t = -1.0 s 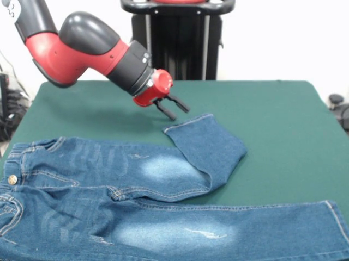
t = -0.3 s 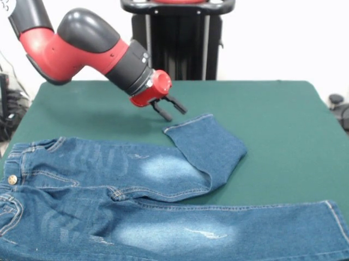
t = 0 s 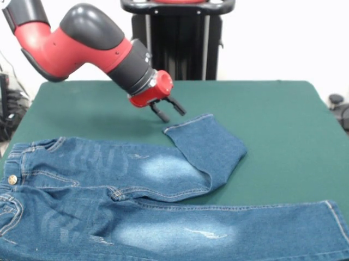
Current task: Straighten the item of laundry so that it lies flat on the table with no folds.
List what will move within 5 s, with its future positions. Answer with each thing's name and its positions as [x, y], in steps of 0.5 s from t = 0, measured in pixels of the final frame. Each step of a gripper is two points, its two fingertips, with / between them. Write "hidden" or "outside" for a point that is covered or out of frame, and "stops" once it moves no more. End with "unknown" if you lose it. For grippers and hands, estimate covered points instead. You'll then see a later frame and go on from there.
gripper: [182, 115]/[170, 120] [182, 116]/[168, 121] [182, 118]/[169, 122] [183, 118]/[169, 122] [184, 119]/[169, 122] [184, 120]/[169, 123] [185, 122]/[170, 123] [184, 124]/[169, 124] [183, 126]/[168, 125] [183, 128]/[168, 126] [183, 131]/[168, 127]

